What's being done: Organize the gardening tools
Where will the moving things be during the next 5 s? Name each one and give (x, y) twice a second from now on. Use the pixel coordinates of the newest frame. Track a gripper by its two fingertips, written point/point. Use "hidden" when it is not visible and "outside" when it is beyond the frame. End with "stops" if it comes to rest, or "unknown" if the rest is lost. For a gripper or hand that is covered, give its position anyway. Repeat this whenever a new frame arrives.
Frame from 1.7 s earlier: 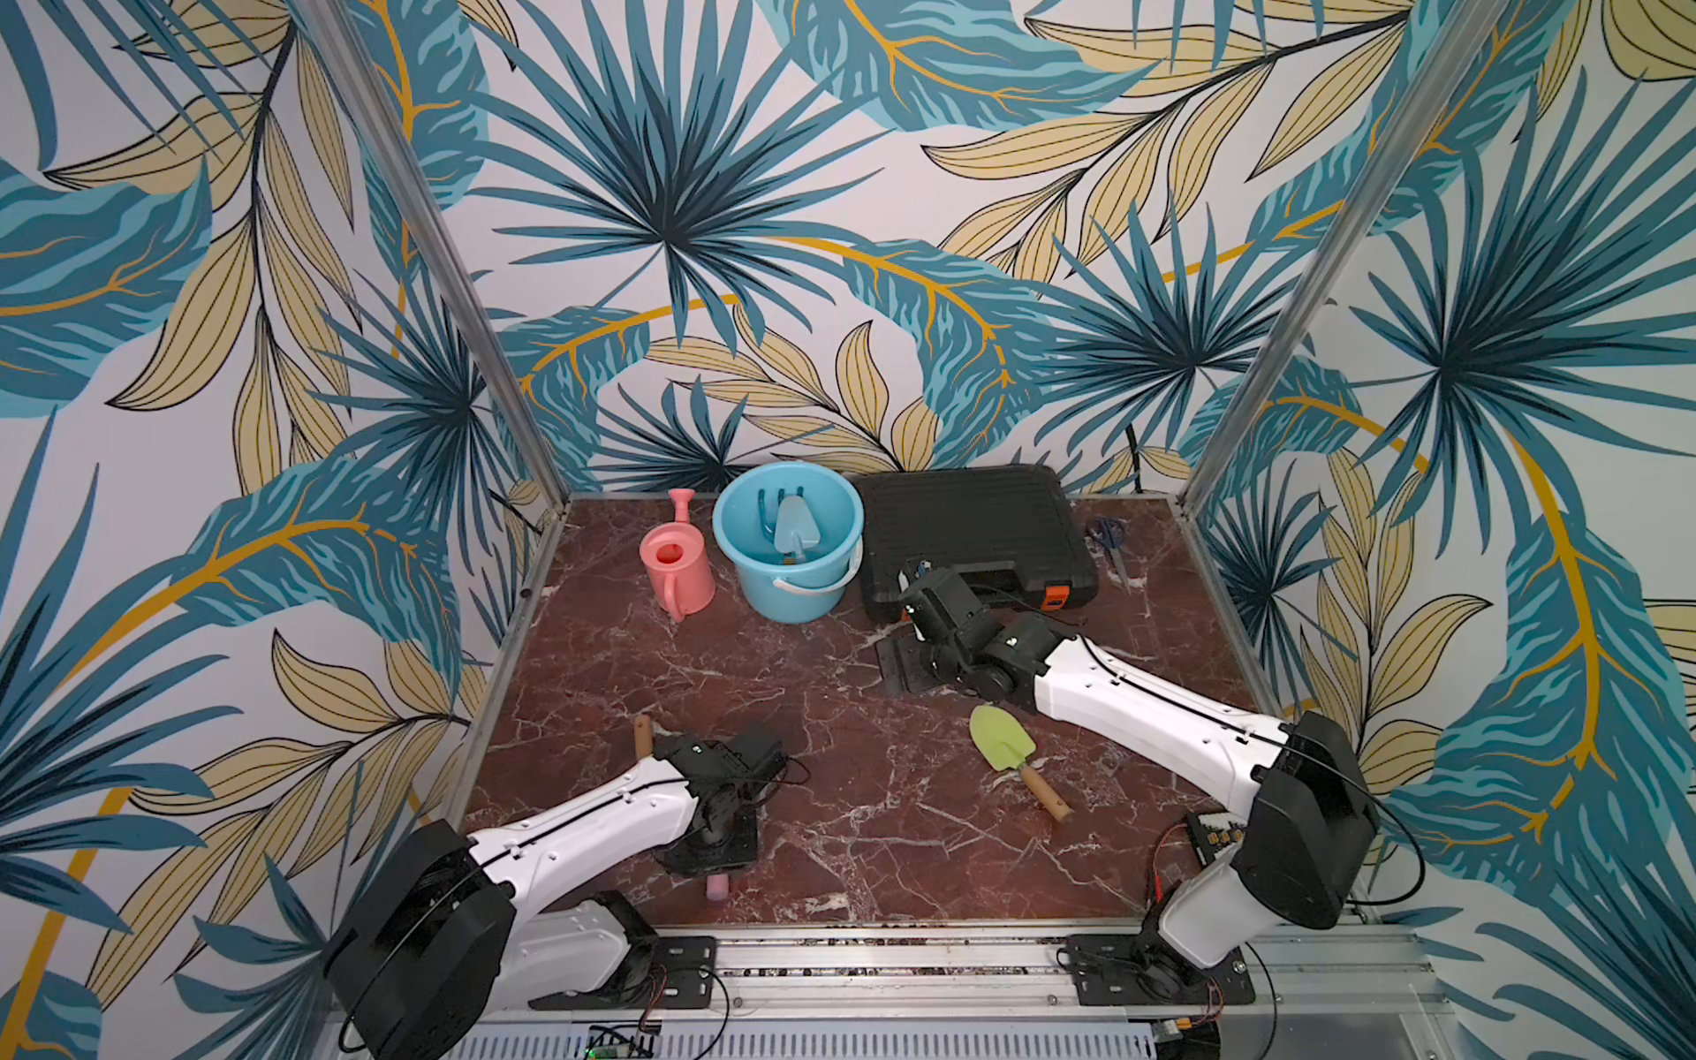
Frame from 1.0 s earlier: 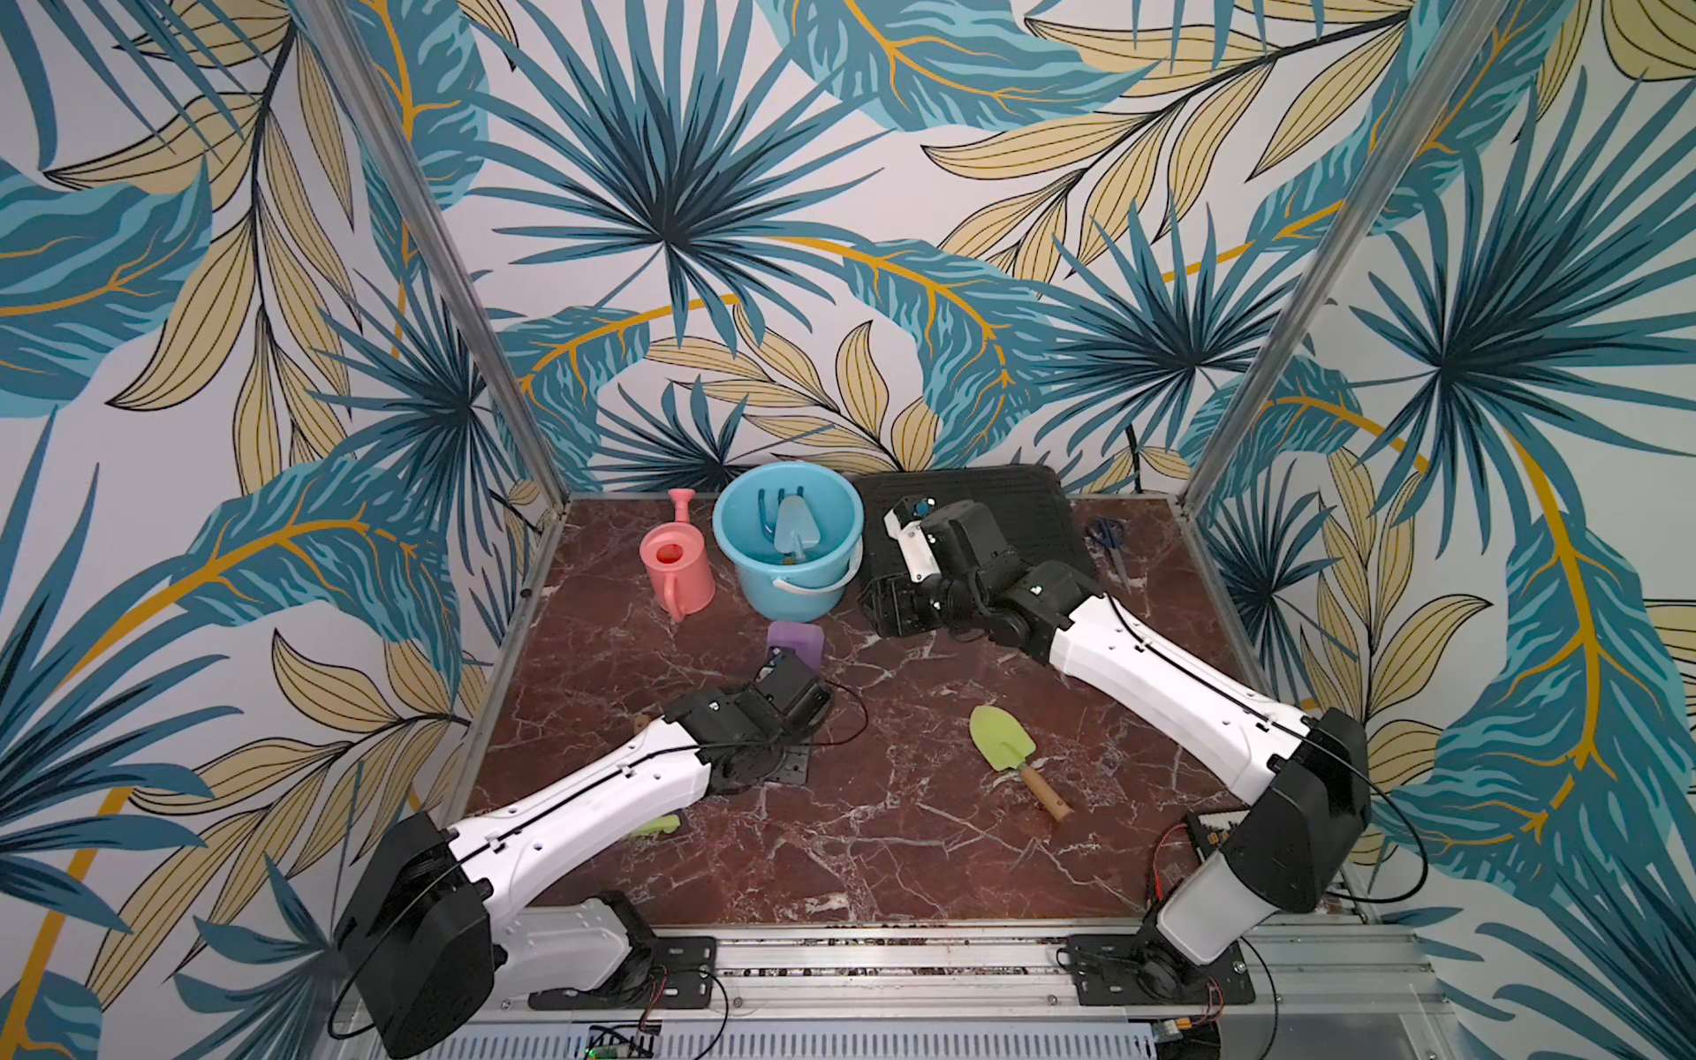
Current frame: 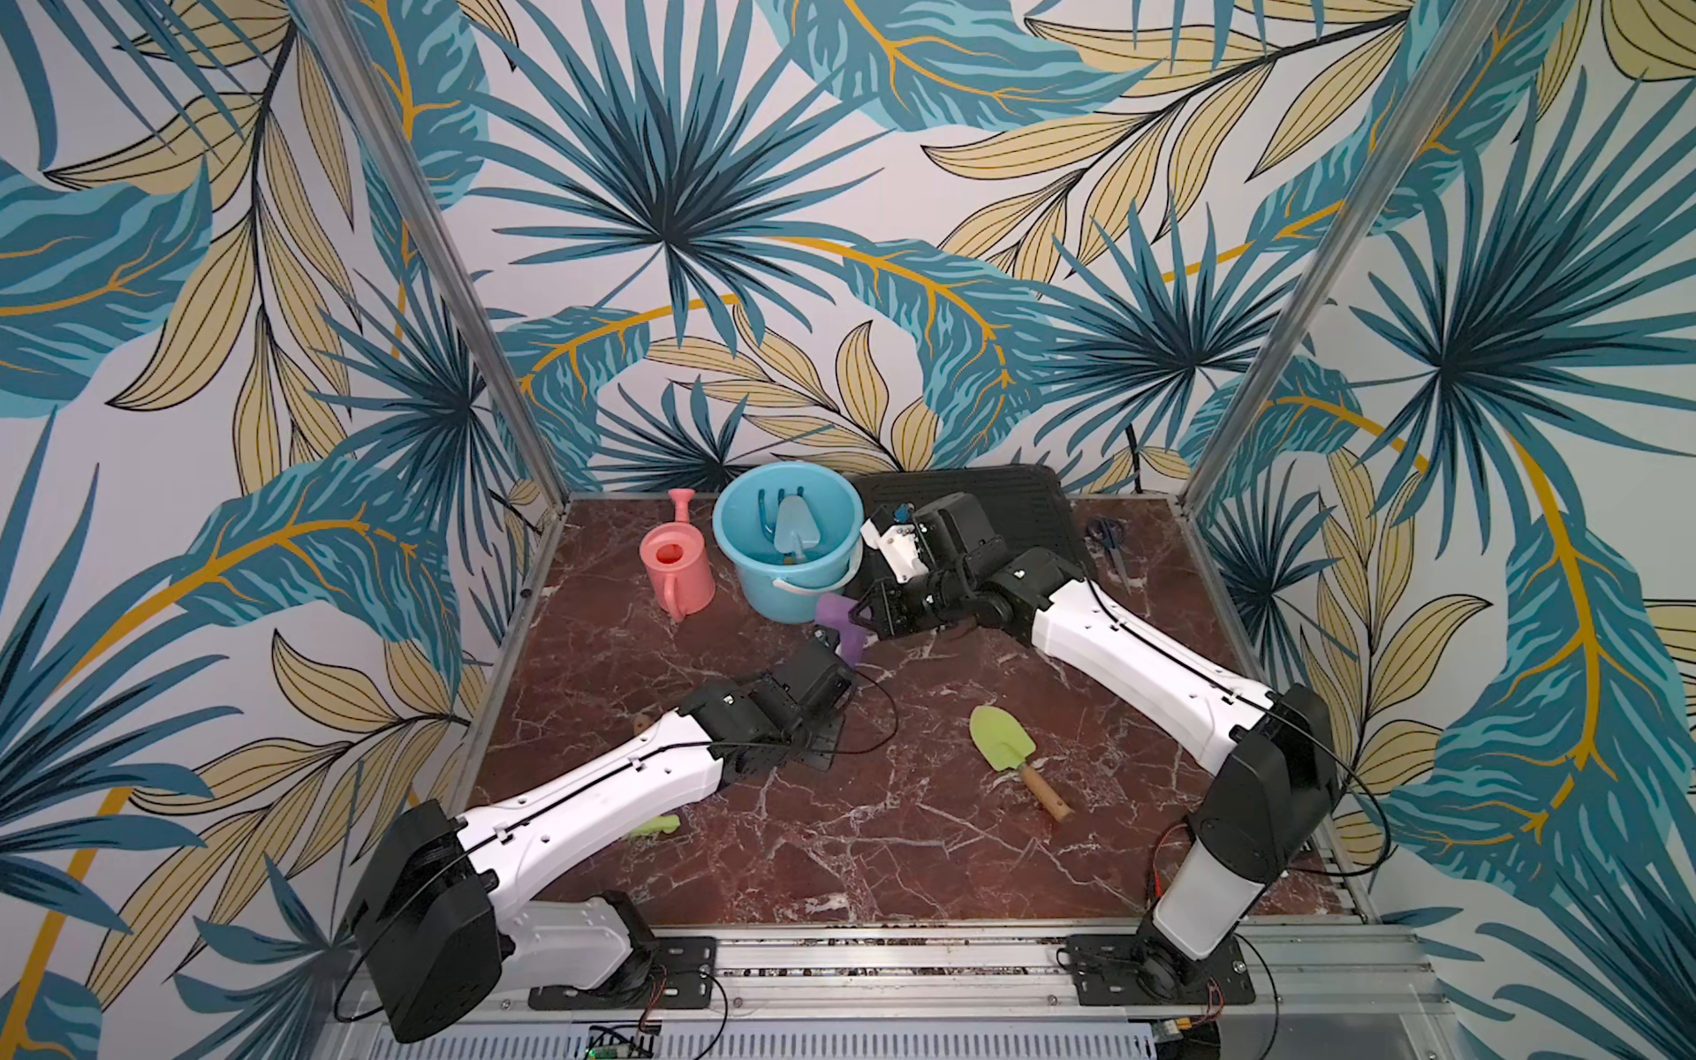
purple shovel with pink handle: (835, 644) (844, 586) (858, 486) (866, 421) (843, 457) (830, 485) (828, 505) (830, 516) stops
robot's left gripper: (707, 877)/(732, 873) (752, 776)/(770, 776) (806, 723)/(823, 728) (798, 701)/(834, 713) (687, 642)/(768, 639) (629, 690)/(710, 667) (612, 712)/(693, 684) (609, 717)/(690, 689) (614, 718)/(695, 690) (607, 771)/(674, 732) (630, 774)/(690, 737)
robot's right gripper: (889, 665)/(953, 646) (866, 617)/(918, 603) (848, 618)/(868, 614) (855, 604)/(857, 603) (889, 473)/(891, 472) (875, 415)/(877, 414) (843, 455)/(846, 454) (815, 493)/(847, 470) (827, 463)/(886, 431) (896, 538)/(960, 513) (926, 550)/(993, 529)

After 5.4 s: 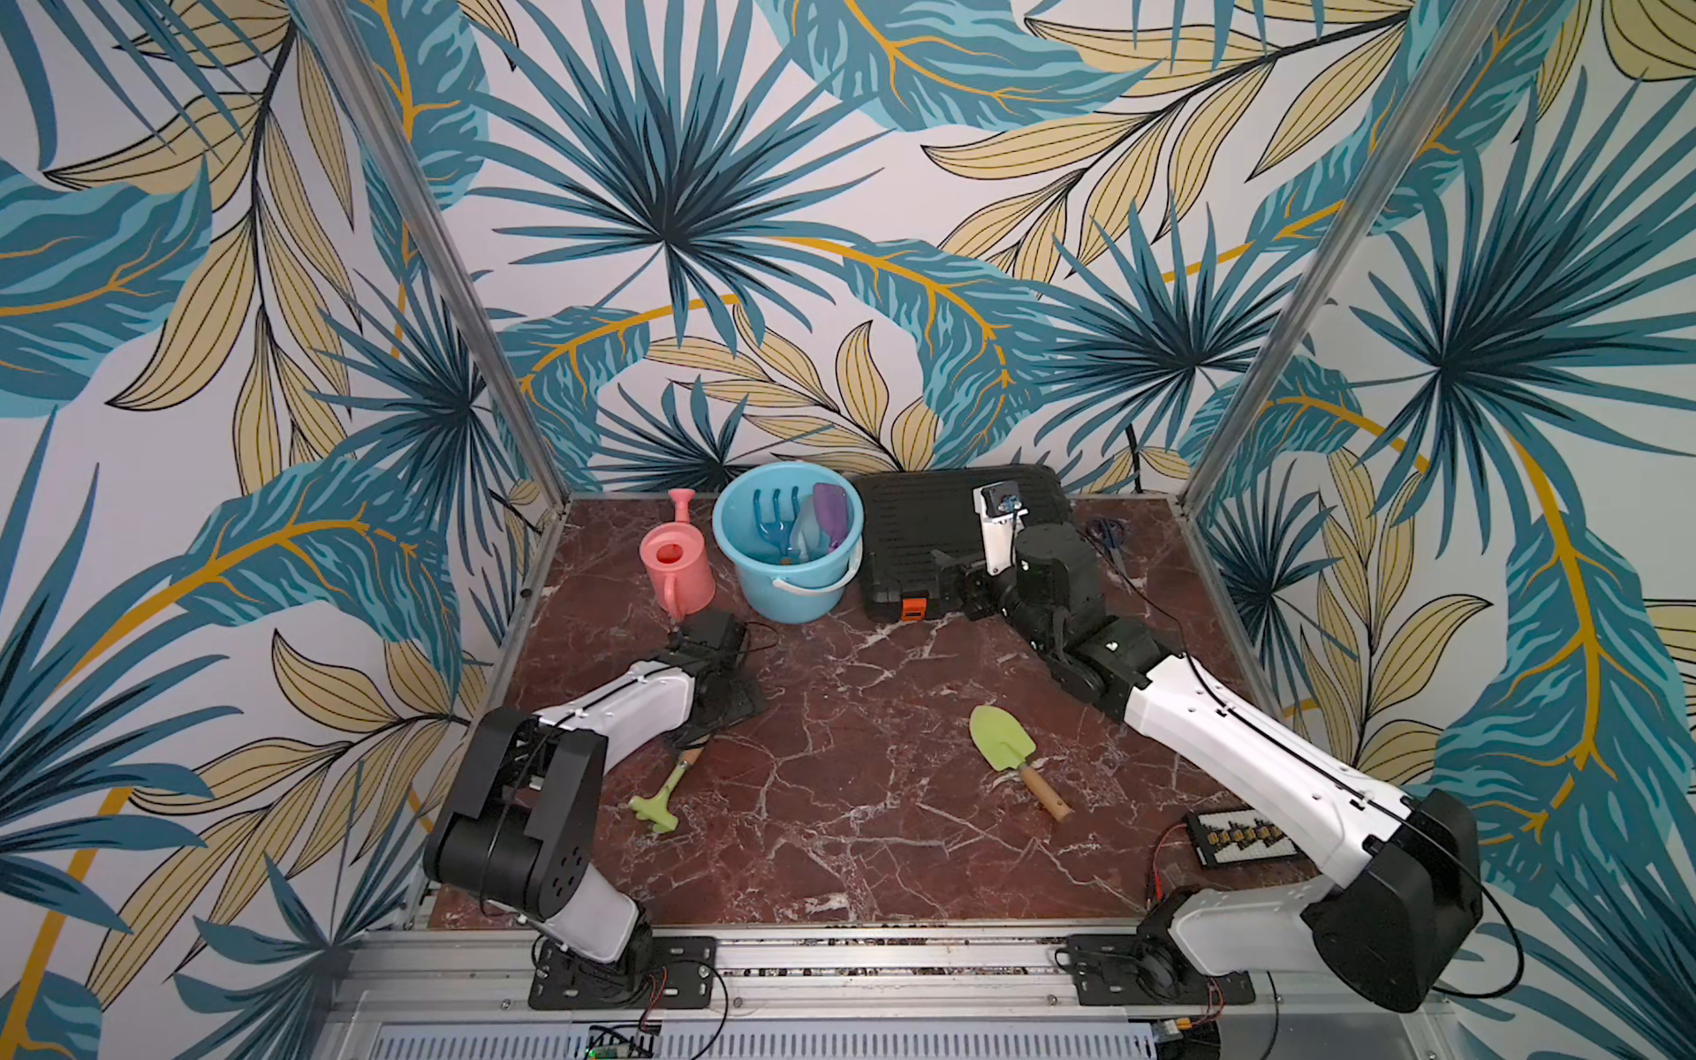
green rake with wooden handle: (670, 784) (692, 782) (692, 784) (692, 784) (692, 763) (711, 675) (769, 604) (810, 580) (823, 581) (831, 572) (839, 569)
robot's left gripper: (694, 733)/(753, 704) (783, 746)/(844, 726) (736, 768)/(782, 722) (718, 783)/(738, 734) (729, 776)/(736, 762) (722, 739)/(736, 728) (774, 658)/(791, 655) (817, 650)/(834, 651) (822, 643)/(839, 644) (828, 640)/(845, 640) (843, 634)/(859, 635)
robot's right gripper: (936, 555)/(1005, 535) (937, 564)/(1005, 544) (937, 577)/(1004, 558) (941, 586)/(1008, 569) (935, 585)/(1001, 568) (912, 571)/(976, 554) (853, 568)/(882, 557) (836, 569)/(854, 565) (839, 556)/(852, 556) (843, 549)/(855, 552) (841, 545)/(841, 545)

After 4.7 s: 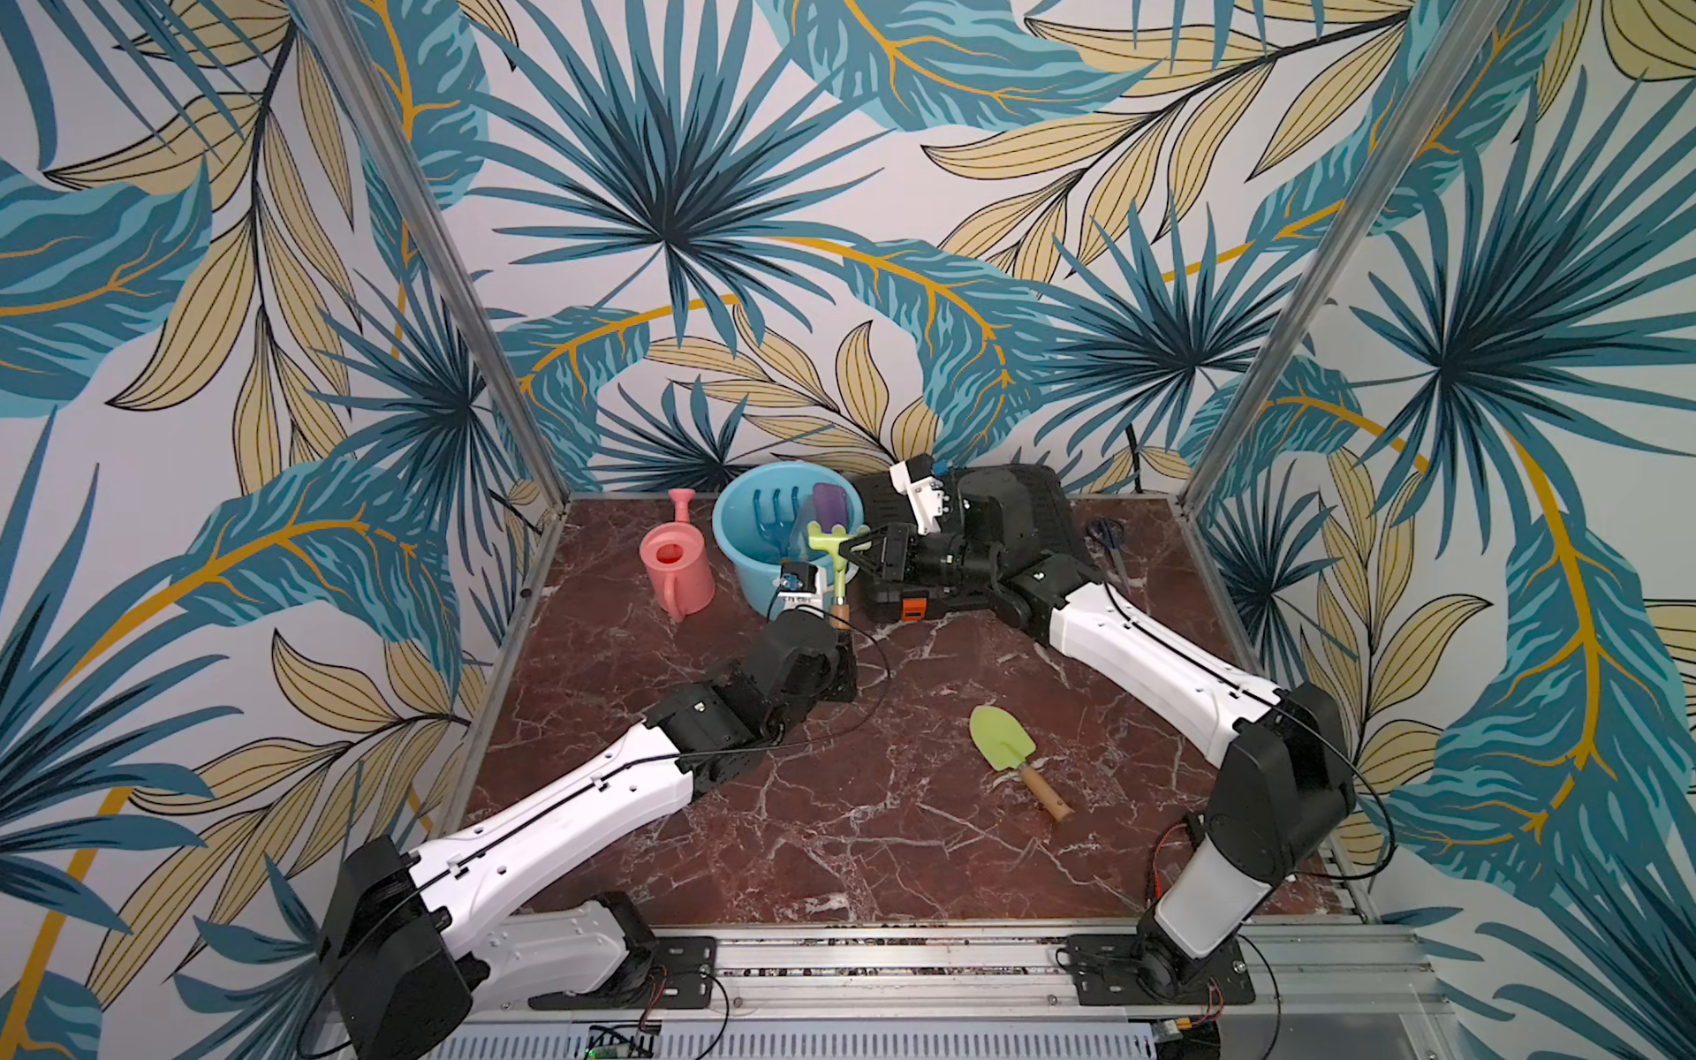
green rake with wooden handle: (837, 567) (840, 570) (851, 543) (832, 482) (812, 469) (796, 509) (774, 551) (774, 551) (774, 551) (774, 551) hidden
robot's left gripper: (836, 637)/(853, 638) (841, 632)/(863, 633) (794, 627)/(865, 625) (694, 647)/(766, 628) (660, 682)/(730, 656) (654, 692)/(725, 667) (676, 666)/(751, 647) (743, 616)/(813, 602) (781, 589)/(848, 578) (776, 588)/(843, 577) (767, 592)/(834, 580)
robot's right gripper: (842, 548)/(850, 549) (843, 543)/(844, 543) (852, 502)/(853, 502) (840, 438)/(841, 438) (822, 425)/(823, 425) (793, 465)/(811, 464) (845, 431)/(878, 429) (925, 513)/(985, 510) (990, 666)/(1056, 663) (1006, 743)/(1057, 748) (1023, 798)/(1062, 803)

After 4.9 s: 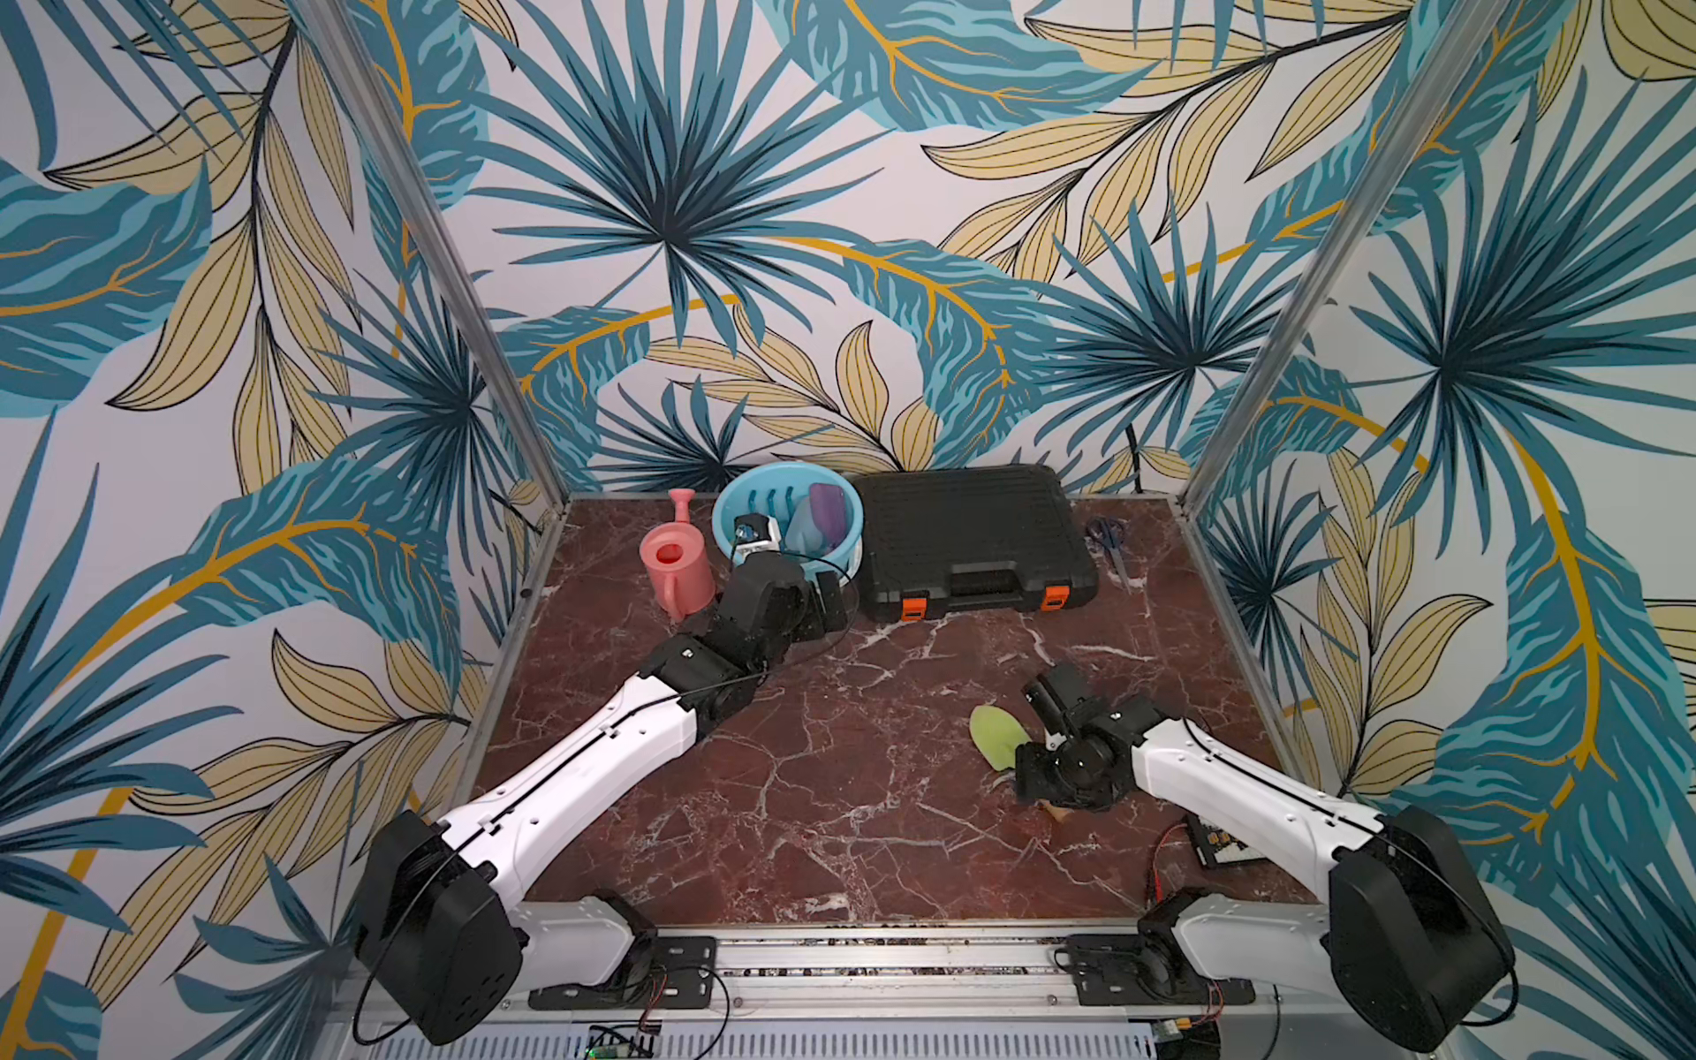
green trowel with wooden handle: (1015, 755) (1019, 714) (993, 614) (922, 566) (896, 572) (886, 582) (882, 583) (798, 533) (766, 480) (767, 478) (783, 506)
robot's left gripper: (767, 592)/(835, 580) (766, 594)/(834, 582) (772, 600)/(839, 590) (821, 590)/(862, 589) (840, 579)/(864, 576) (846, 565)/(865, 562) (864, 569)/(865, 569) (780, 522)/(781, 522) (719, 451)/(721, 450) (783, 477)/(784, 477) (786, 506)/(803, 511)
robot's right gripper: (1020, 788)/(1065, 794) (1026, 798)/(1042, 800) (999, 673)/(1015, 673) (921, 635)/(935, 629) (909, 647)/(921, 640) (905, 654)/(918, 648) (898, 659)/(915, 650) (902, 638)/(964, 612) (903, 633)/(965, 610) (912, 636)/(975, 616) (915, 639)/(978, 619)

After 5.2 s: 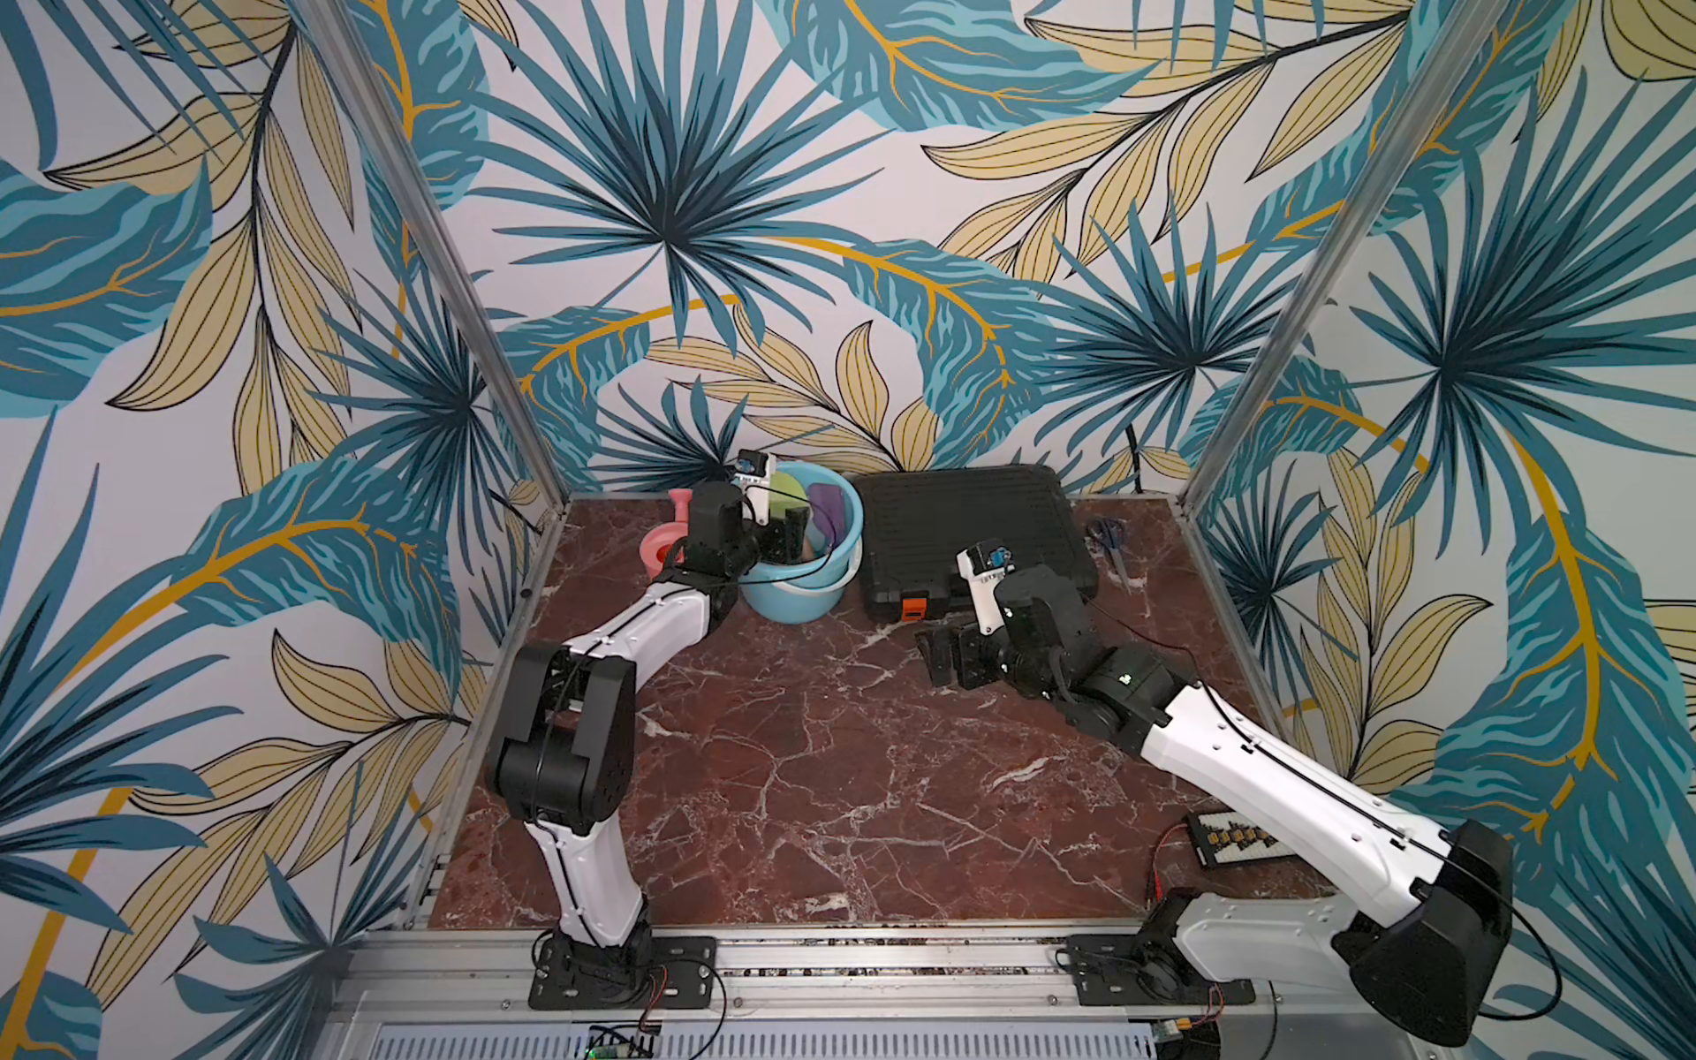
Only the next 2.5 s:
robot's left gripper: (768, 504)/(808, 512) (723, 463)/(789, 471) (607, 623)/(683, 608) (606, 666)/(675, 653) (636, 628)/(703, 626) (646, 636)/(711, 639)
robot's right gripper: (919, 635)/(984, 617) (982, 614)/(1057, 603) (1090, 605)/(1164, 616) (1081, 623)/(1148, 629) (1059, 640)/(1123, 640) (1057, 634)/(1121, 634)

